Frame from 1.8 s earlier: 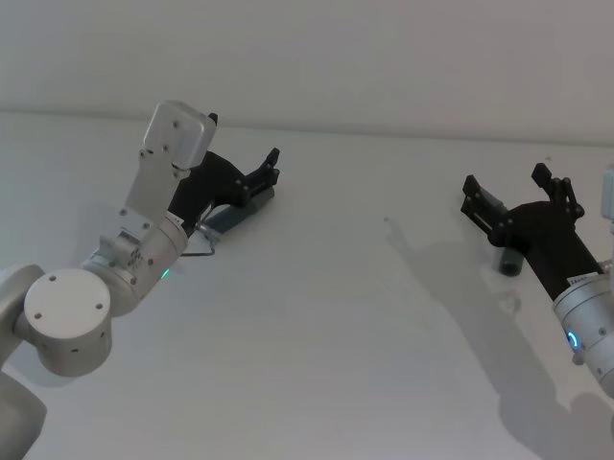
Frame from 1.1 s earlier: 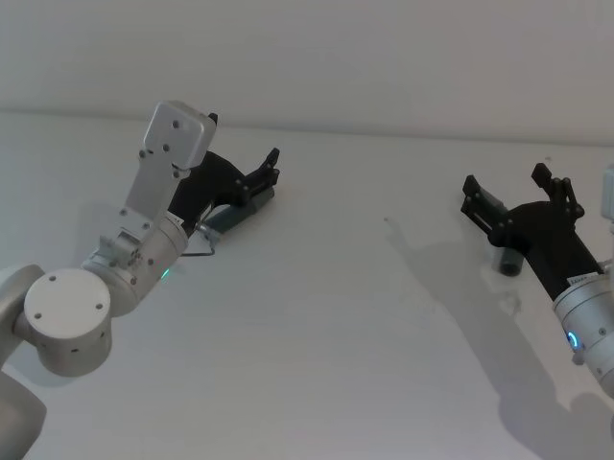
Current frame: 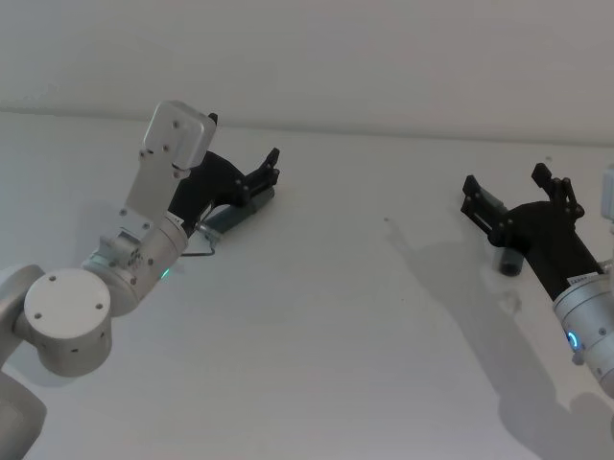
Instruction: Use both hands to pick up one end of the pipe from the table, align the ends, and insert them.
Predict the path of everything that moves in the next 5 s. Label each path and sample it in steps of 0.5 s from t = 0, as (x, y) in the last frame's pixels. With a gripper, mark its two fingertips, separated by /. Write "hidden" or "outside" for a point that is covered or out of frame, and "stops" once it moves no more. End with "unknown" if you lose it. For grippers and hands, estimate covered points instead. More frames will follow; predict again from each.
robot's left gripper: (216, 118)/(275, 154) (216, 118)/(275, 154) (216, 118)/(275, 154) (216, 113)/(275, 148) (224, 117)/(279, 152) (223, 141)/(275, 175) (213, 168)/(264, 201) (216, 184)/(265, 217) (216, 190)/(261, 223) (216, 180)/(260, 214) (224, 181)/(268, 213)
robot's right gripper: (469, 179)/(536, 165) (469, 179)/(536, 165) (469, 179)/(536, 165) (466, 167)/(532, 151) (476, 173)/(539, 158) (477, 189)/(538, 176) (471, 199)/(529, 191) (472, 202)/(530, 197) (474, 206)/(532, 201) (481, 211)/(539, 205) (488, 211)/(546, 206)

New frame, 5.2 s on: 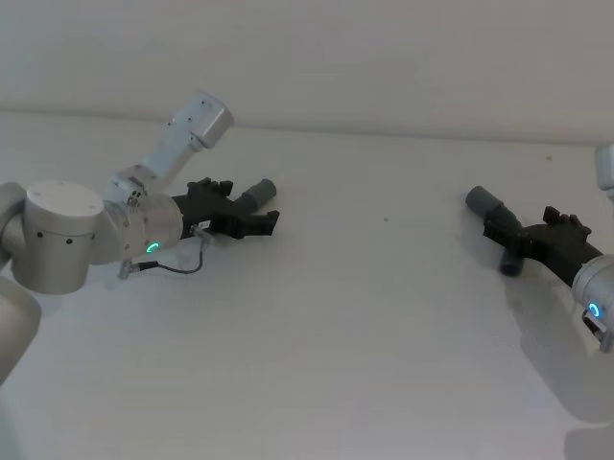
gray hose with white connector: (246, 204) (247, 204) (249, 205) (251, 206) (251, 206) (251, 206) (251, 206) (252, 206) (255, 208) (261, 208) (268, 209)
robot's left gripper: (231, 186)/(274, 217) (242, 193)/(285, 222) (245, 192)/(289, 221) (245, 190)/(289, 219) (245, 190)/(288, 218) (245, 190)/(288, 218) (245, 190)/(288, 218) (244, 193)/(288, 222) (243, 200)/(287, 228) (252, 207)/(279, 224) (257, 212)/(271, 221)
robot's right gripper: (488, 213)/(545, 207) (484, 219)/(540, 211) (480, 222)/(535, 213) (477, 221)/(532, 213) (480, 220)/(527, 213) (492, 218)/(515, 215) (501, 218)/(510, 217) stops

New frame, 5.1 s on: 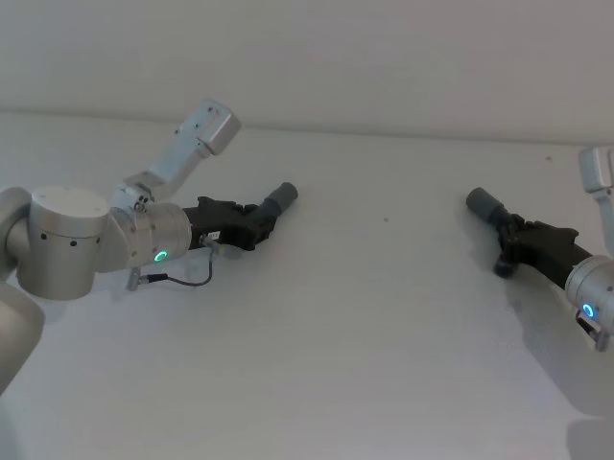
gray hose with white connector: (269, 209) (274, 202) (288, 183) (314, 160) (337, 159) (358, 166) (365, 173) (368, 181) (370, 188) stops
bent gray hose with socket: (500, 228) (499, 224) (504, 204) (511, 175) (508, 166) (501, 164) (518, 175) (544, 190) (570, 205) (539, 223) (527, 231)
robot's left gripper: (257, 212)/(271, 221) (259, 208)/(273, 218) (277, 182)/(290, 195) (302, 155)/(313, 173) (328, 146)/(333, 169) (348, 151)/(347, 178) (358, 164)/(351, 192) (359, 170)/(351, 198) stops
robot's right gripper: (501, 218)/(509, 217) (500, 216)/(509, 215) (505, 195)/(513, 192) (514, 167)/(523, 163) (511, 154)/(519, 147) (500, 161)/(507, 151) (545, 162)/(553, 153) outside (585, 211)/(593, 201) (545, 231)/(552, 220) (533, 238)/(540, 227)

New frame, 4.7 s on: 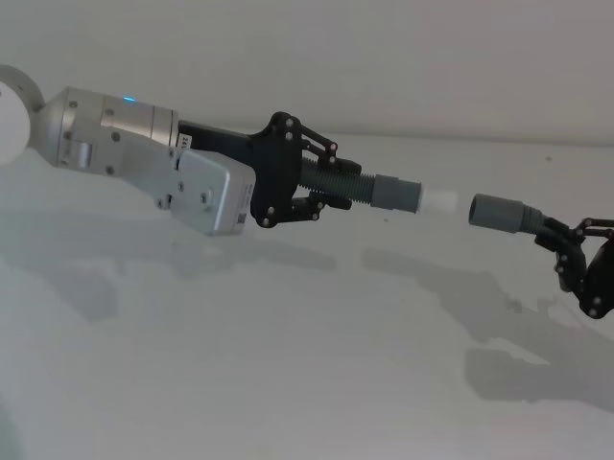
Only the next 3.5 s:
bent gray hose with socket: (529, 229) (525, 233) (521, 233) (518, 234) (516, 225) (515, 224) (512, 225) (509, 227)
robot's right gripper: (538, 235)/(544, 224) (534, 239)/(541, 228) (538, 238)/(545, 227) (528, 243)/(535, 231) (525, 230)/(532, 219) (524, 230)/(531, 219) (525, 233)/(532, 221) (520, 234)/(526, 222)

